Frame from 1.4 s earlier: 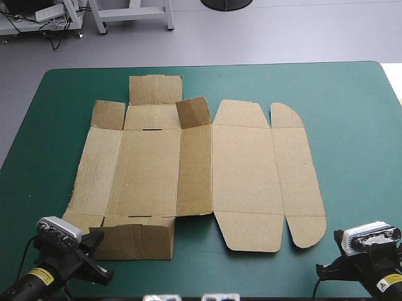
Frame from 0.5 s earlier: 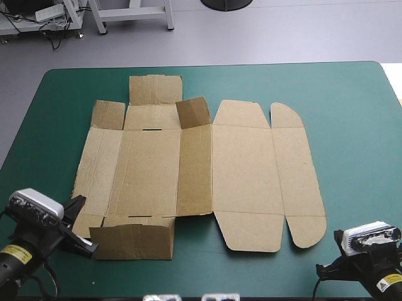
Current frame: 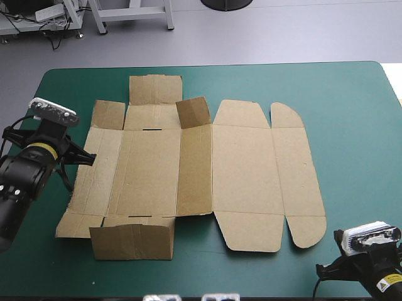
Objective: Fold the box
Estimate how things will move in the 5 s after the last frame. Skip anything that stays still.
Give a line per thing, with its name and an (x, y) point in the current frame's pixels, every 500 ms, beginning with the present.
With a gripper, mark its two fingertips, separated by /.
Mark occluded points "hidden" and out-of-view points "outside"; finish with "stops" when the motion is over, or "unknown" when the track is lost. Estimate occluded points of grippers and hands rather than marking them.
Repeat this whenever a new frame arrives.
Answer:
brown cardboard box: (192, 172) (192, 172) (192, 172) (192, 172) (192, 172) (194, 172) (202, 170) (211, 168) (214, 164) (213, 161) (212, 157)
left gripper: (53, 139)/(85, 154) (57, 155)/(76, 165) (61, 170)/(68, 177) (70, 182)/(67, 186) (86, 180)/(82, 186) (93, 180)/(90, 184) (107, 179)/(105, 181) (124, 174)/(122, 177) (130, 160)/(128, 162) (129, 140)/(127, 140) (129, 120)/(126, 118)

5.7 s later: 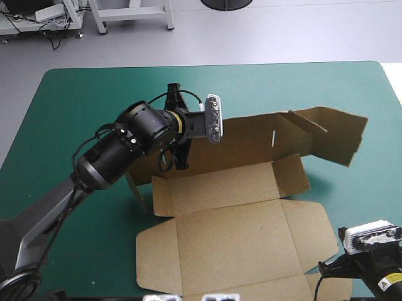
brown cardboard box: (242, 204) (231, 198) (228, 199) (232, 199) (235, 198) (237, 198) (238, 198) (235, 199) (231, 201) stops
left gripper: (196, 127)/(196, 124) (199, 111)/(199, 108) (195, 120)/(195, 116) (195, 119)/(195, 115) (196, 116)/(196, 113) (199, 117)/(199, 114) (201, 118)/(201, 114) (200, 118)/(200, 114) (200, 118)/(200, 114) (202, 119)/(202, 115) (203, 120)/(203, 116)
right gripper: (323, 269)/(342, 231) (324, 263)/(343, 226) (333, 227)/(355, 191) (339, 133)/(361, 110) (331, 70)/(350, 62) (319, 81)/(332, 76) (311, 93)/(319, 92) (311, 112)/(318, 113) (310, 131)/(316, 133) (303, 141)/(308, 144) (296, 152)/(300, 154)

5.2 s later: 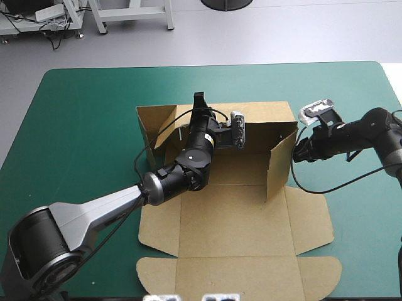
brown cardboard box: (229, 201) (224, 202) (219, 202) (218, 202) (220, 201) (226, 196) (233, 190) (236, 187) (234, 187) stops
left gripper: (203, 120)/(203, 117) (203, 120)/(203, 117) (203, 120)/(203, 117) (202, 120)/(202, 117) (200, 120)/(200, 116) (199, 119)/(199, 115) (199, 117)/(198, 113) (199, 117)/(198, 111) (209, 121)/(208, 104) (238, 130)/(238, 104) (249, 139)/(252, 114)
right gripper: (293, 156)/(296, 158) (287, 164)/(291, 167) (285, 167)/(289, 170) (284, 168)/(287, 171) (278, 159)/(280, 163) (276, 147)/(279, 151) (276, 135)/(278, 139) (278, 128)/(282, 136) stops

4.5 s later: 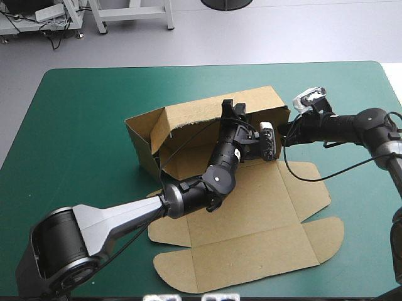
brown cardboard box: (234, 189) (234, 189) (234, 190) (231, 196) (228, 201) (227, 208) (235, 206) (246, 201) (243, 200) (242, 199) (236, 192)
left gripper: (241, 130)/(241, 105) (247, 138)/(249, 113) (203, 112)/(170, 88) (148, 114)/(129, 102) (93, 116)/(88, 115) (74, 120)/(74, 124) (76, 123)/(76, 126) stops
right gripper: (278, 127)/(284, 139) (278, 128)/(284, 138) (278, 129)/(283, 135) (282, 137)/(287, 142) (287, 146)/(291, 150) (286, 147)/(291, 150) (271, 136)/(277, 138) (252, 123)/(259, 123) (251, 119)/(262, 120) (255, 125)/(269, 126) (250, 131)/(261, 132)

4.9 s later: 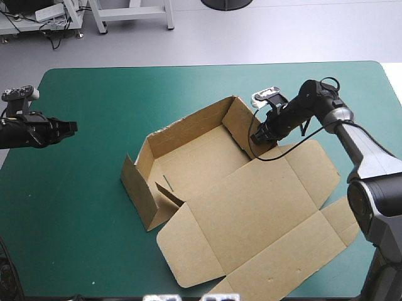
brown cardboard box: (242, 199) (214, 164) (223, 127) (227, 122) (230, 123) (228, 130) (222, 133) (221, 133) (217, 134) (204, 140) (203, 160)
left gripper: (77, 125)/(77, 129) (75, 120)/(75, 124) (86, 108)/(86, 112) (99, 102)/(99, 106) (110, 96)/(110, 100) (114, 90)/(114, 95) (117, 92)/(117, 96) (125, 96)/(125, 101) (130, 99)/(130, 104) (127, 99)/(127, 104) (129, 113)/(129, 117)
right gripper: (251, 138)/(264, 139) (243, 105)/(249, 106) (283, 51)/(291, 52) (290, 49)/(298, 50) (292, 57)/(300, 58) (285, 71)/(293, 73) (277, 75)/(284, 77) (271, 76)/(279, 78) (263, 79)/(270, 81) (245, 86)/(253, 88) (243, 103)/(251, 104)

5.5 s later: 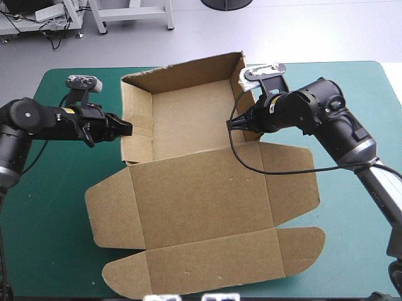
brown cardboard box: (202, 181) (197, 208) (198, 207) (201, 202) (202, 196) (202, 190) (201, 188) stops
left gripper: (132, 127)/(131, 131) (148, 149)/(140, 154) (148, 148)/(139, 154) (153, 141)/(139, 154) (154, 135)/(137, 147) (154, 129)/(135, 140) (148, 126)/(131, 136) (143, 122)/(130, 130) (119, 128)/(103, 129) (68, 160)/(69, 185) (33, 186)/(53, 237)
right gripper: (241, 120)/(248, 120) (230, 148)/(237, 148) (226, 150)/(237, 150) (225, 147)/(239, 148) (223, 139)/(239, 140) (220, 131)/(239, 132) (220, 125)/(239, 123) (220, 118)/(239, 116) (223, 116)/(240, 114) (226, 117)/(241, 117) (227, 118)/(241, 119)

